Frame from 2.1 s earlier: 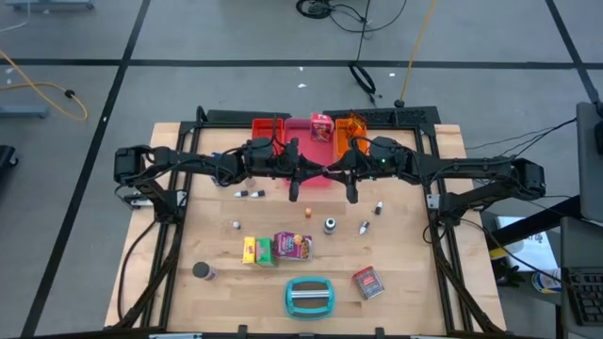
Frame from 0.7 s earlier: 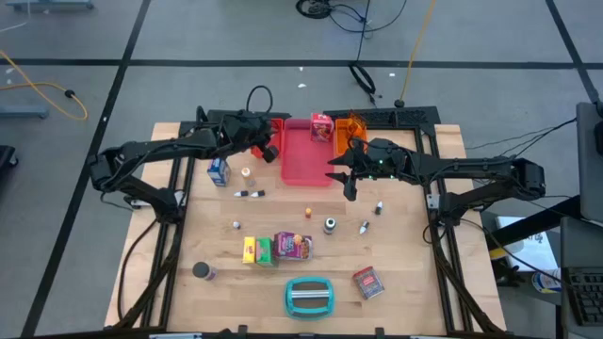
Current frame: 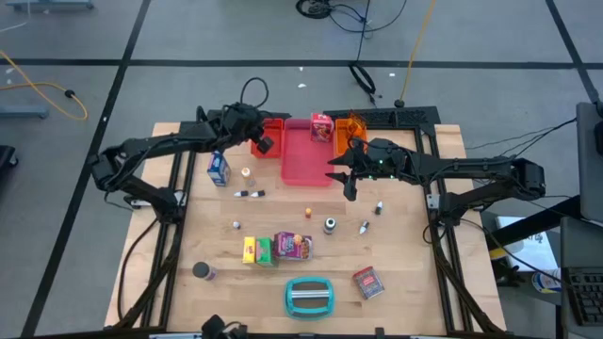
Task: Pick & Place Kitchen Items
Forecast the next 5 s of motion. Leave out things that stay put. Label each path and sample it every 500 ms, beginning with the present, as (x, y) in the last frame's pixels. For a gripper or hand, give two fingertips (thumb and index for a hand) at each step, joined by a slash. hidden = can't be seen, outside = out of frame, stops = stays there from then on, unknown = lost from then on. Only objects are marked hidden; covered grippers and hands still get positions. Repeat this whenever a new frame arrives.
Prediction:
white squeeze bottle with yellow tip: (248, 177) (248, 177) (248, 177) hidden hidden hidden hidden hidden (277, 175) stops
robot's left gripper: (261, 122)/(263, 125) (257, 120)/(264, 127) (256, 140)/(262, 147) (252, 157)/(258, 165) (245, 163)/(250, 172) (239, 164)/(245, 173) (242, 169)/(247, 178) (248, 172)/(249, 174) (257, 172)/(260, 176) (268, 180)/(273, 185) (269, 177)/(277, 183)

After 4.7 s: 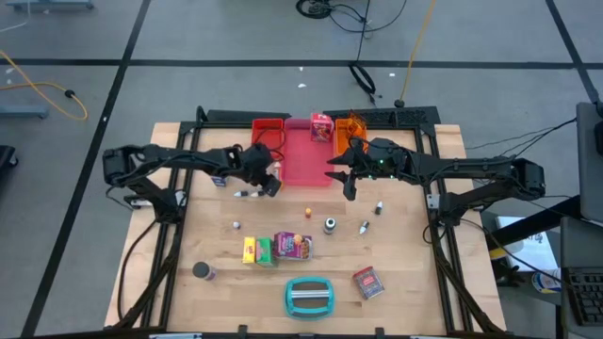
white squeeze bottle with yellow tip: (277, 175) (277, 175) (277, 174) (278, 173) (277, 171) (268, 169) (267, 150) (267, 131) (271, 119) (277, 119) (277, 119)
robot's left gripper: (271, 180)/(276, 184) (269, 177)/(278, 182) (271, 178)/(280, 183) (271, 179)/(280, 183) (268, 181)/(273, 183) (259, 179)/(264, 182) (257, 157)/(262, 160) (262, 138)/(267, 141) (266, 129)/(271, 132) (272, 126)/(277, 129) (271, 122)/(276, 125)

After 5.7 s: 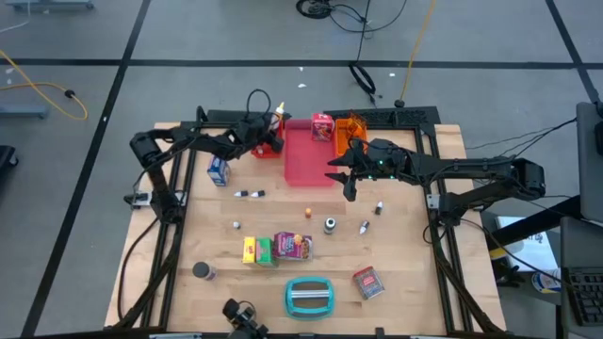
white squeeze bottle with yellow tip: (276, 119) (279, 121) (274, 132) (272, 140) stops
blue and white carton: (219, 171) (219, 171) (219, 171) (219, 171) (219, 171) (219, 171) (219, 171) (219, 171) (220, 171) (220, 171) (229, 166)
robot's left gripper: (272, 126)/(276, 130) (272, 126)/(279, 132) (271, 125)/(280, 132) (258, 124)/(268, 131) (231, 142)/(242, 149) (212, 157)/(224, 163) (208, 162)/(220, 167) (210, 165)/(223, 170) (211, 165)/(220, 168) (216, 167)/(216, 167) (221, 160)/(221, 160)

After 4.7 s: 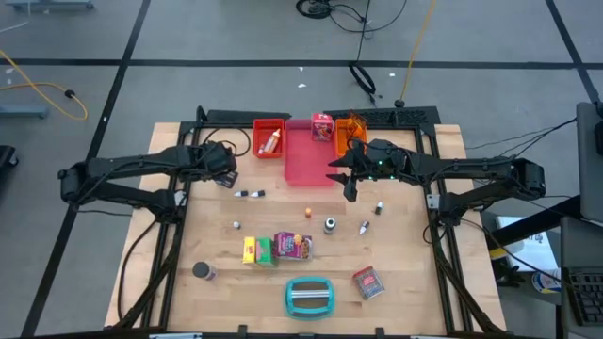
blue and white carton: (220, 171) (235, 162) (258, 148) (286, 137) (293, 130) (296, 126) (298, 124) (298, 125) (302, 130) stops
hand on the left: outside outside outside outside outside outside (260, 324)/(255, 314) (253, 325)/(252, 310) (246, 331)/(247, 315) outside outside
robot's left gripper: (216, 166)/(216, 166) (226, 157)/(226, 157) (249, 146)/(249, 146) (281, 133)/(281, 133) (288, 127)/(288, 127) (292, 121)/(292, 121) (291, 120)/(291, 120) (288, 115)/(289, 121) (287, 112)/(289, 119) (278, 117)/(281, 125) (281, 131)/(284, 138)
robot's right gripper: (326, 175)/(328, 165) (326, 175)/(328, 165) (326, 175)/(328, 165) (327, 176)/(329, 166) (327, 176)/(329, 166) (326, 177)/(328, 167) (326, 176)/(328, 167) (326, 177)/(329, 168) (335, 190)/(337, 181) (362, 202)/(366, 195) (377, 209)/(384, 204)

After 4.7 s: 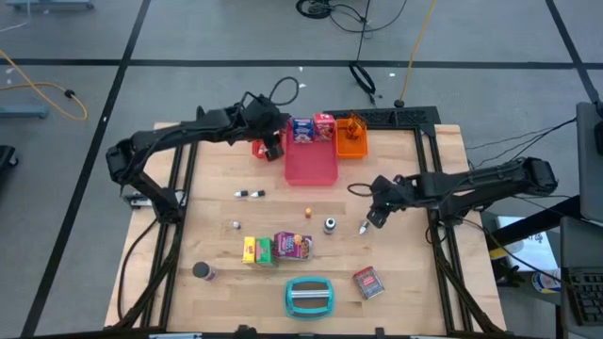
small dark bottle with white tip: hidden hidden hidden hidden hidden hidden hidden (337, 156) (323, 154) (315, 155) (314, 156)
robot's left gripper: (277, 128)/(281, 135) (282, 131)/(284, 139) (282, 131)/(284, 138) (282, 130)/(285, 138) (282, 130)/(285, 138) (276, 130)/(279, 138) (278, 136)/(281, 143) (293, 151)/(294, 159) (304, 154)/(304, 162) (307, 150)/(308, 157) (312, 152)/(313, 159)
robot's right gripper: (371, 207)/(377, 201) (380, 211)/(388, 207) (372, 211)/(380, 208) (374, 212)/(381, 208) (377, 209)/(378, 209) (368, 201)/(369, 200) (352, 175)/(353, 174) (336, 159)/(337, 158) (323, 155)/(324, 154) (313, 160)/(314, 158) (313, 160)/(314, 158)

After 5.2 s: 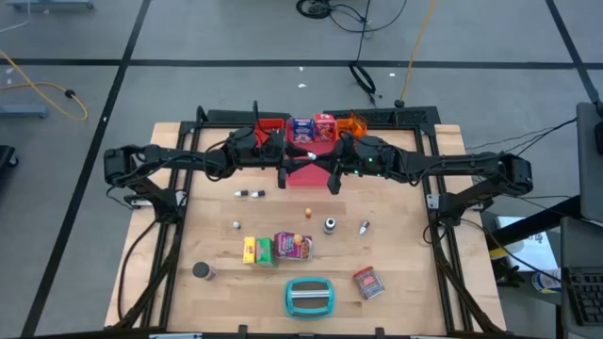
small dark bottle with white tip: (314, 156) (314, 157) (313, 157) (313, 157) (313, 157) (313, 157) (313, 156) (305, 147) (293, 135) hidden hidden
robot's left gripper: (312, 154)/(313, 161) (313, 155)/(313, 158) (314, 159)/(314, 159) (313, 155)/(313, 160) (313, 155)/(313, 164) (313, 157)/(313, 160) (313, 156)/(313, 158) (308, 147)/(308, 148) (283, 133)/(284, 134) (266, 131)/(268, 132) (264, 130)/(270, 134)
robot's right gripper: (313, 160)/(314, 158) (313, 161)/(314, 159) (313, 161)/(314, 159) (313, 160)/(313, 157) (312, 158)/(313, 156) (312, 160)/(312, 157) (312, 169)/(314, 163) (317, 178)/(320, 169) (321, 185)/(323, 177) (319, 185)/(322, 176) (322, 197)/(324, 188)

